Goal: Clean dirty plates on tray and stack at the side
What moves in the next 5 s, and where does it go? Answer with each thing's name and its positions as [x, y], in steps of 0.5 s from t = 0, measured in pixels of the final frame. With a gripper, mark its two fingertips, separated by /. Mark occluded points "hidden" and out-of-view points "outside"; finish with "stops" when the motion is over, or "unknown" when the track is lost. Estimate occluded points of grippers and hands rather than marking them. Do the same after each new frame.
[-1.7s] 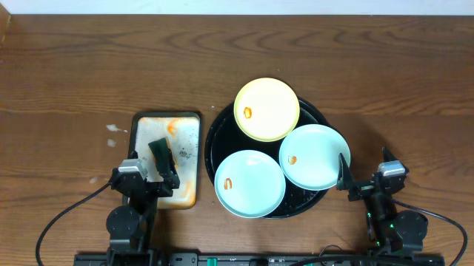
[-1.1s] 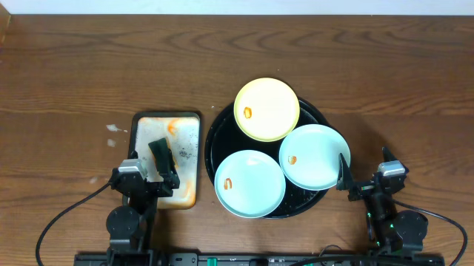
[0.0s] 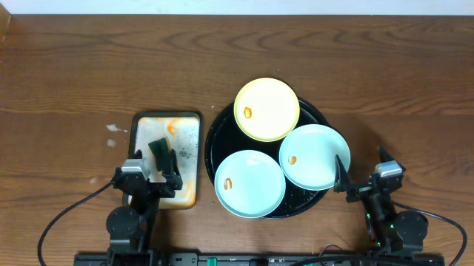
robot's left gripper: [142, 151]/[173, 151] [144, 137]/[175, 135] [142, 127]/[175, 121] [138, 158]/[162, 145] [148, 161]/[165, 153] [163, 155]/[164, 155] [157, 142]/[172, 138] [161, 169]/[175, 164] [168, 168]/[170, 168] [152, 153]/[170, 146] [157, 151]/[167, 147]
robot's right gripper: [336, 156]/[376, 148] [337, 146]/[375, 138] [333, 114]/[366, 119] [319, 127]/[343, 130] [307, 134]/[331, 134] stops

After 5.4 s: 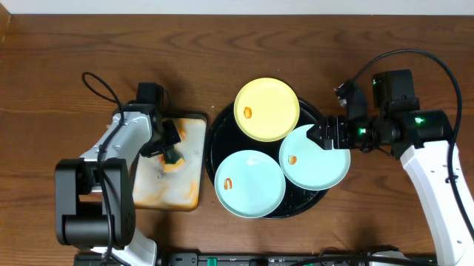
robot's left gripper: [167, 147]/[168, 146] [161, 141]/[175, 137] [167, 165]/[177, 159] [171, 161]/[176, 159] [158, 155]/[176, 148] [173, 160]/[175, 159] [164, 158]/[182, 151] [168, 157]/[178, 153] [173, 155]/[175, 155] [172, 145]/[173, 145] [171, 150]/[173, 150]

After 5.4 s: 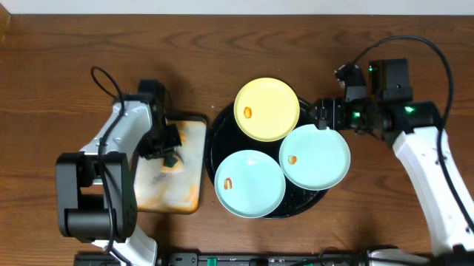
yellow plate: [267, 109] [267, 109] [267, 109] [266, 110] [265, 112] [264, 112] [263, 113] [263, 115] [265, 115] [278, 106] [279, 105]
green and yellow sponge: [171, 160] [210, 123] [243, 98] [252, 110] [254, 110] [254, 118] [249, 117] [240, 118] [228, 118] [184, 128] [168, 151]
robot's left gripper: [168, 155]/[170, 154] [194, 106]/[196, 106] [242, 86]/[244, 86] [255, 103]/[257, 103] [259, 101]/[260, 101] [253, 113]/[255, 113] [238, 113]/[239, 113] [232, 114]/[234, 114] [228, 109]/[230, 109] [174, 112]/[176, 112] [162, 149]/[164, 149]
robot's right gripper: [307, 111]/[334, 110] [307, 100]/[322, 100] [291, 106]/[303, 104] [293, 109]/[303, 108] [293, 110]/[296, 110] [293, 110]/[293, 110] [293, 110]/[293, 110] [291, 112]/[291, 112] [294, 111]/[294, 111] [311, 95]/[311, 95] [309, 88]/[309, 88]

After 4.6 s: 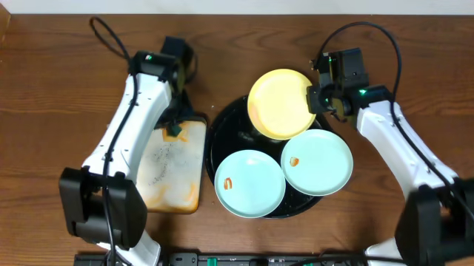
yellow plate: [281, 104] [278, 106] [286, 101] [287, 100] [287, 99] [287, 98] [286, 100] [289, 102] [331, 101] [392, 112] [404, 123]
green and yellow sponge: [174, 131] [167, 156] [167, 156] [167, 156] [167, 156] [167, 156] [167, 156] [167, 156] [167, 156] [167, 155] [168, 152]
robot's left gripper: [167, 123]/[169, 123] [163, 149]/[165, 148] stops
robot's right gripper: [315, 94]/[315, 94] [307, 87]/[307, 87] [304, 83]/[304, 83] [306, 83]/[306, 83] [307, 83]/[307, 83] [306, 82]/[306, 82] [304, 87]/[304, 87] [333, 85]/[333, 85] [364, 94]/[364, 94] [441, 136]/[441, 136] [440, 140]/[452, 157]

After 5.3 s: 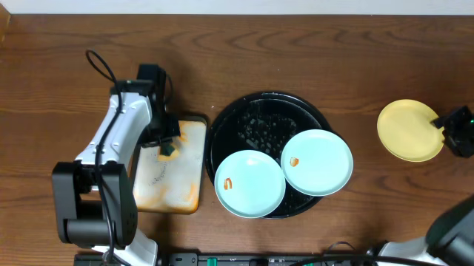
green and yellow sponge: [168, 150] [170, 150] [172, 160] [174, 149] [176, 139] [175, 128] [171, 128] [174, 134] [175, 132] [172, 129] [171, 129]
light blue plate: [317, 163] [317, 163] [317, 163] [317, 163] [317, 163] [317, 163] [317, 163] [317, 163] [317, 163] [317, 163] [315, 145]
rectangular tray of soapy water: [167, 163] [167, 163] [167, 171] [168, 164] [168, 158] [169, 151] stops
robot's left gripper: [165, 143]/[166, 142] [170, 143]/[171, 143] [170, 153]/[173, 152] [171, 146]/[177, 145] [172, 131]/[182, 130] [171, 118]/[181, 117] [159, 112]/[167, 110] [177, 143]/[179, 142] [176, 146]/[187, 144] [158, 122]/[171, 121] [157, 125]/[171, 123]
robot's right gripper: [435, 122]/[447, 139] [361, 111]/[380, 119] [345, 142]/[368, 149] [341, 163]/[363, 171] [341, 162]/[363, 170] [341, 162]/[363, 169] [341, 161]/[363, 169] [341, 161]/[362, 169] [341, 161]/[362, 168] [339, 168]/[357, 175] [346, 153]/[346, 153]

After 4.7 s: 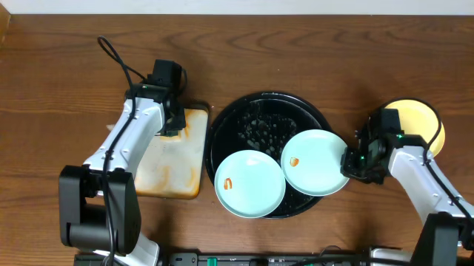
green and yellow sponge: [171, 129] [171, 129] [172, 129] [171, 129] [170, 129] [172, 129] [172, 131] [172, 133] [175, 143] [176, 144] [176, 134]
light blue plate: [317, 163] [312, 139] [306, 140] stops
robot's left gripper: [157, 123]/[171, 122] [160, 125]/[174, 123] [160, 126]/[175, 124] [158, 124]/[175, 122] [155, 113]/[174, 111] [164, 122]/[177, 122] [171, 126]/[173, 126] [169, 122]/[170, 122] [175, 142]/[177, 142] [176, 144]/[178, 144] [172, 128]/[174, 127]
robot's right gripper: [342, 171]/[349, 174] [345, 142]/[345, 142] [337, 145]/[340, 145] [333, 145]/[348, 148] [335, 143]/[350, 146] [335, 144]/[350, 147] [335, 144]/[350, 147] [335, 144]/[350, 147] [335, 145]/[350, 148] [335, 145]/[350, 148] [333, 142]/[347, 144]

